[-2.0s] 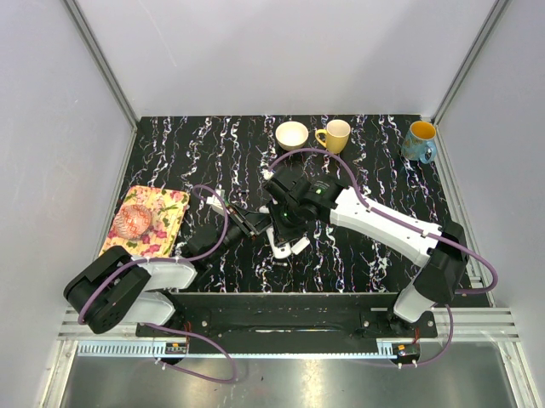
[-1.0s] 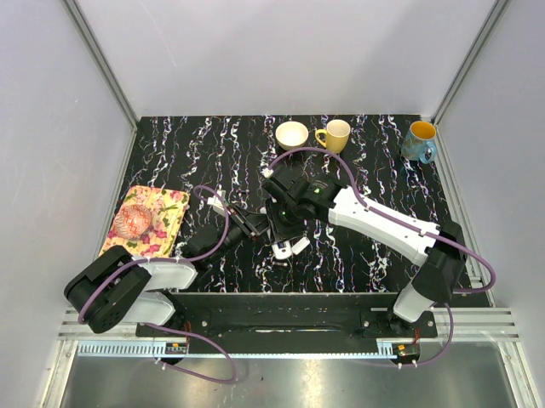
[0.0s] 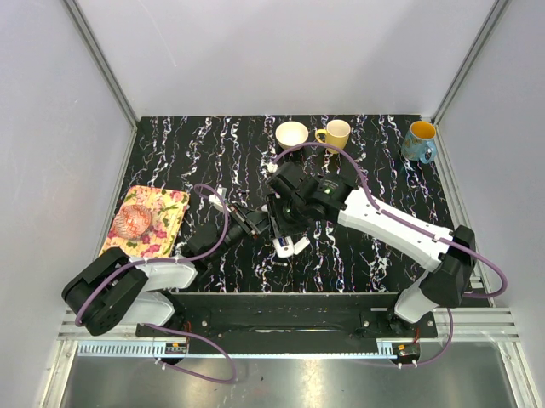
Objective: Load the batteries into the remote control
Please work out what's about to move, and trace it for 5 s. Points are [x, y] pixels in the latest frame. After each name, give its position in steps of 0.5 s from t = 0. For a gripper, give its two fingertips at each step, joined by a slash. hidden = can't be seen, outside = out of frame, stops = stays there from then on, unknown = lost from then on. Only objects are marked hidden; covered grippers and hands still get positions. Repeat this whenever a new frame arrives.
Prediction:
purple battery: [281, 241] [282, 240] [282, 240] [283, 240] [283, 239] [282, 238] [282, 236] [281, 235] [282, 236] [284, 241] [274, 231]
robot's left gripper: [280, 215]/[281, 213] [281, 214]/[281, 213] [280, 213]/[281, 212] [285, 217]/[285, 215] [287, 217]/[287, 215] [288, 214]/[288, 212] [288, 214]/[287, 212] [287, 213]/[287, 211] [287, 212]/[286, 211] [291, 218]/[291, 216] [274, 203]/[274, 202]
robot's right gripper: [272, 236]/[282, 234] [273, 235]/[284, 232] [281, 224]/[295, 221] [284, 239]/[307, 231] [281, 238]/[299, 233] [276, 238]/[286, 237] [275, 240]/[282, 241] [274, 241]/[277, 241] [272, 241]/[275, 242] [268, 240]/[275, 244] [283, 224]/[299, 224]

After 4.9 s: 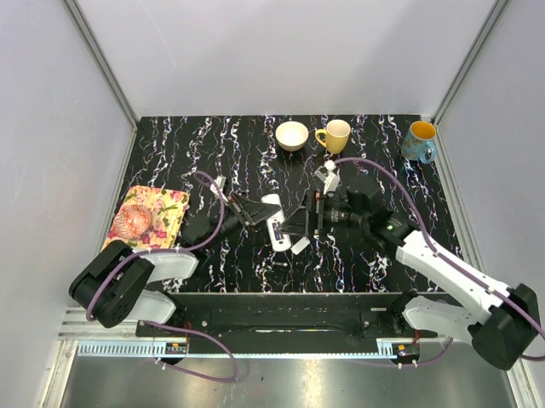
white remote control: [276, 223] [258, 226] [247, 233] [246, 237] [246, 237] [247, 238] [248, 239] [250, 242] stops
purple battery: [276, 230] [259, 235] [248, 242] [248, 246] [248, 246] [249, 247] [249, 247] [252, 251] stops
robot's left gripper: [279, 206]/[279, 205] [258, 204]/[258, 203] [246, 217]/[247, 216] [247, 222]/[248, 221] [248, 222]/[248, 221] [248, 223]/[249, 222] [248, 223]/[249, 222] [255, 229]/[256, 228] [253, 227]/[253, 226] stops
robot's right gripper: [278, 228]/[292, 228] [307, 211]/[333, 214] [316, 175]/[336, 179] [313, 180]/[336, 183] [315, 176]/[335, 178] [318, 175]/[331, 177] [320, 178]/[330, 179] [313, 198]/[322, 191] [315, 225]/[320, 216] [313, 231]/[319, 221] [313, 223]/[324, 209]

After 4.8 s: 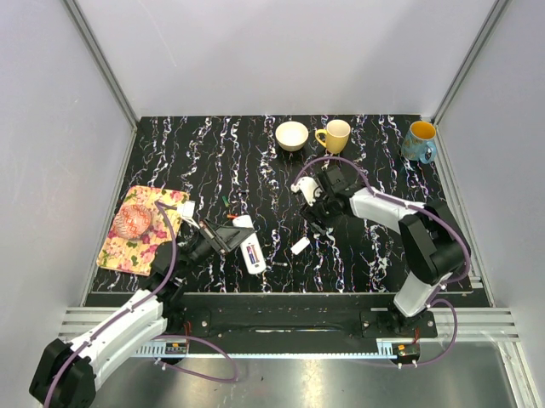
white remote control: [250, 245] [248, 244] [248, 245] [249, 246] [249, 246] [250, 246] [258, 239] [267, 228] [271, 223] stops
purple battery: [250, 253] [250, 253] [250, 254] [250, 254] [250, 254] [251, 255] [259, 247] [268, 236] [272, 230] stops
robot's left gripper: [252, 228]/[252, 228] [250, 228]/[250, 227] [249, 230]/[250, 229] [250, 230]/[251, 229] [250, 230]/[251, 229] [250, 231]/[251, 230] [261, 226]/[262, 224] [271, 213]/[271, 211] [273, 207]/[273, 206] stops
robot's right gripper: [314, 230]/[323, 217] [319, 180]/[319, 180] [315, 208]/[325, 214] [317, 219]/[325, 224] [318, 222]/[322, 224] [323, 222]/[323, 222] [312, 198]/[312, 198] [286, 213]/[286, 213] [278, 214]/[278, 214] [273, 214]/[273, 214] [275, 219]/[275, 219]

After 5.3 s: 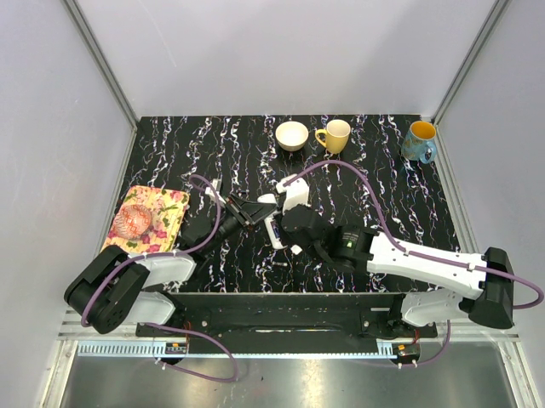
robot's right gripper: [277, 221]/[277, 221] [279, 223]/[279, 223] [277, 224]/[279, 224] [273, 227]/[281, 225] [266, 227]/[289, 221] [273, 216]/[301, 209] [280, 209]/[302, 217] [271, 213]/[288, 225] [272, 214]/[286, 228] [272, 216]/[285, 229] [273, 218]/[283, 231]

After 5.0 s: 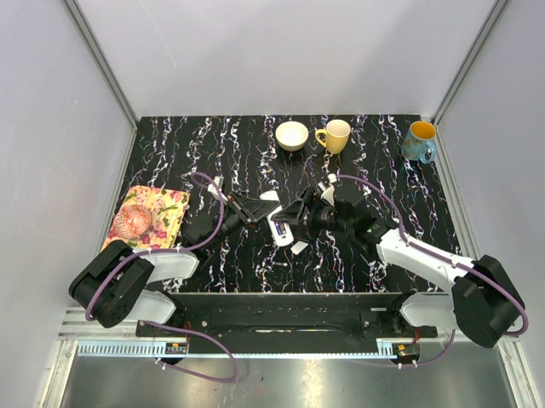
white remote control: [277, 218] [278, 218] [278, 216] [278, 216] [280, 217] [278, 219] [274, 223] [267, 227] [254, 233] [254, 237] [255, 239]
purple battery: [278, 227] [278, 226] [279, 225] [280, 224] [280, 226] [278, 228] [274, 232] [267, 236] [255, 243] [255, 245] [256, 247]
dark battery: [282, 226] [283, 225] [283, 224] [284, 223] [284, 225] [282, 227] [278, 231] [271, 235] [259, 241] [260, 244] [261, 247]
robot's left gripper: [278, 202]/[278, 201] [279, 201]/[279, 199] [280, 201]/[280, 200] [281, 201]/[282, 200] [283, 201]/[283, 199] [284, 203]/[283, 201] [283, 203]/[283, 202] [267, 213]/[267, 212] [255, 218]/[255, 217] [256, 221]/[257, 221] [257, 223]/[258, 222]
robot's right gripper: [273, 218]/[283, 231] [274, 219]/[282, 232] [274, 220]/[285, 234] [273, 213]/[288, 222] [278, 223]/[288, 227] [277, 225]/[282, 226] [277, 217]/[294, 222] [303, 230]/[325, 235] [297, 237]/[321, 237] [296, 241]/[319, 231] [294, 252]/[316, 239]

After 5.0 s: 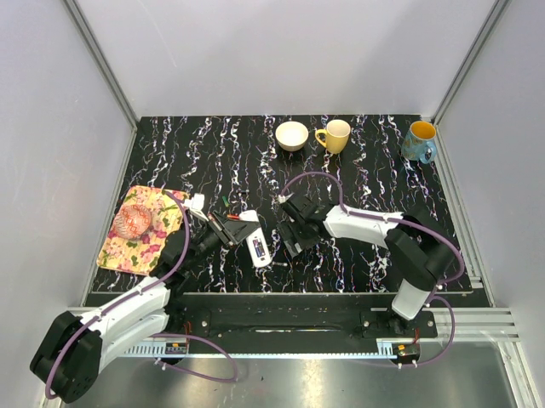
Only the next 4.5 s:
white battery cover: [300, 246] [299, 245] [299, 243] [297, 238] [295, 232] [293, 228] [293, 228] [292, 230] hidden hidden
robot's right gripper: [294, 251]/[316, 239] [293, 250]/[311, 241] [294, 244]/[311, 241] [288, 215]/[307, 224] [302, 220]/[325, 221] [307, 213]/[313, 213] [300, 213]/[301, 213] [304, 229]/[304, 229] [297, 243]/[297, 243] [285, 236]/[285, 236]

